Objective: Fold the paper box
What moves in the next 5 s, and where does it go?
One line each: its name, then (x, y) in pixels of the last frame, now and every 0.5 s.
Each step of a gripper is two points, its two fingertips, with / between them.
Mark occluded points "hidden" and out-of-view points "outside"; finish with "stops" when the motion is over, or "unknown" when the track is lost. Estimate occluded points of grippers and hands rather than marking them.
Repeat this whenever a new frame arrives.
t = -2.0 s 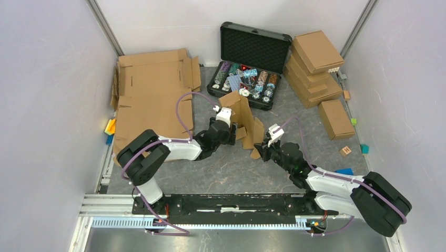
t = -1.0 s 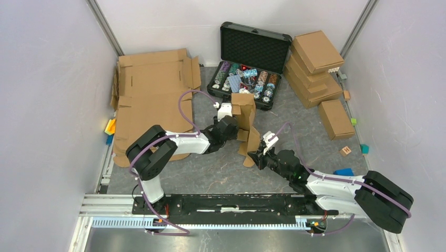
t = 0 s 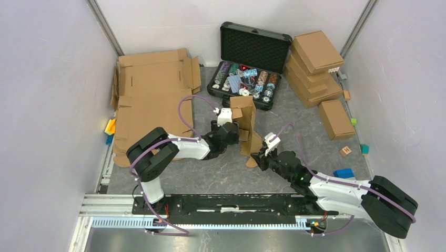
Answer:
robot's right gripper: (251, 153)/(252, 153) (251, 153)/(251, 152) (251, 152)/(252, 151) (248, 153)/(259, 146) (245, 154)/(260, 142) (254, 129)/(271, 118) (279, 115)/(279, 115) (259, 125)/(259, 125) (247, 132)/(247, 132) (251, 130)/(251, 130) (256, 126)/(256, 126)

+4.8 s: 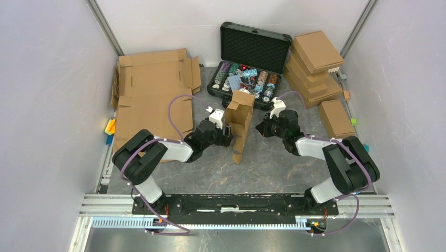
brown cardboard box blank: (240, 123) (240, 123) (240, 123) (238, 123) (235, 126) (231, 128) stops
robot's left gripper: (221, 131)/(233, 135) (225, 132)/(225, 132) (233, 132)/(233, 132) (235, 127)/(235, 127) (231, 129)/(231, 129) (228, 131)/(228, 131) (220, 133)/(220, 133) (208, 118)/(208, 118) (219, 113)/(219, 113) (222, 119)/(222, 119) (228, 126)/(228, 126)
robot's right gripper: (256, 126)/(257, 126) (253, 116)/(254, 116) (243, 106)/(245, 105) (236, 111)/(238, 110) (236, 123)/(238, 122) (236, 127)/(238, 126) (237, 126)/(240, 125) (251, 129)/(255, 128) (247, 145)/(247, 145) (241, 140)/(241, 140) (241, 140)/(241, 140)

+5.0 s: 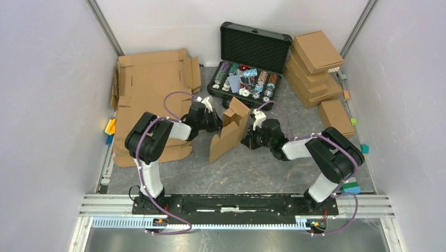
brown cardboard box blank: (231, 129) (236, 132) (240, 136) stops
robot's left gripper: (228, 127)/(228, 127) (225, 134)/(225, 134) (223, 136)/(223, 136) (226, 138)/(226, 138) (219, 145)/(221, 144) (215, 145)/(228, 146) (216, 140)/(229, 142) (220, 136)/(234, 140) (218, 135)/(233, 138) stops

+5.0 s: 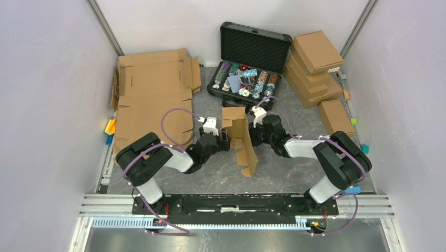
robot's left gripper: (217, 137)/(231, 139) (213, 140)/(226, 142) (209, 141)/(223, 143) (211, 140)/(226, 145) (214, 136)/(229, 140) (214, 137)/(229, 140) (212, 138)/(228, 143) (213, 152)/(213, 152) (219, 156)/(220, 156) (207, 137)/(211, 137) (199, 120)/(211, 118)
robot's right gripper: (244, 138)/(244, 138) (244, 137)/(244, 137) (244, 137)/(244, 137) (244, 137)/(244, 137) (244, 137)/(244, 137) (245, 137)/(245, 137) (244, 136)/(244, 136) (244, 136)/(244, 136) (244, 135)/(244, 135) (256, 137)/(259, 136) (255, 153)/(269, 143)

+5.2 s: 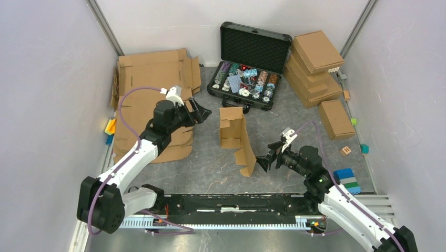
brown cardboard box blank: (237, 138) (237, 138) (239, 136) (242, 134) (243, 128) (242, 128) (236, 130) (234, 130) stops
robot's left gripper: (198, 115)/(211, 112) (206, 100)/(219, 100) (226, 103)/(233, 108) (229, 108)/(230, 109) (219, 108)/(219, 108) (212, 119)/(212, 119) (211, 120)/(211, 120) (205, 125)/(205, 125) (203, 131)/(203, 131) (202, 133)/(202, 133) (203, 136)/(204, 136)
robot's right gripper: (254, 158)/(266, 146) (253, 162)/(263, 148) (254, 163)/(264, 149) (257, 158)/(269, 144) (265, 149)/(280, 142) (258, 154)/(270, 155) (247, 154)/(256, 157) (242, 151)/(251, 154) (235, 149)/(244, 151) (234, 153)/(240, 154) (240, 148)/(240, 148)

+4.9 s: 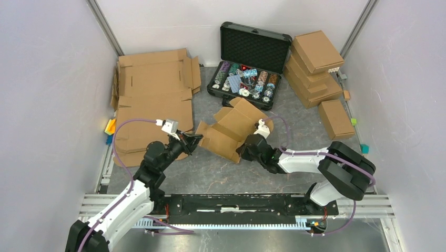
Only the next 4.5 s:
brown cardboard box blank: (233, 130) (237, 130) (245, 136) (246, 134) (245, 131) (245, 131) (246, 134) stops
robot's left gripper: (202, 135)/(202, 135) (201, 139)/(210, 142) (204, 153)/(214, 154) (206, 152)/(219, 153) (210, 149)/(222, 149) (217, 146)/(223, 146) (217, 158)/(227, 160) (214, 154)/(230, 157) (216, 152)/(231, 155) (215, 154)/(226, 157)
robot's right gripper: (238, 150)/(238, 150) (254, 145)/(254, 145) (270, 146)/(272, 145) (265, 145)/(281, 141) (250, 138)/(264, 130) (241, 141)/(250, 133) (244, 166)/(252, 157) (240, 174)/(250, 161) stops

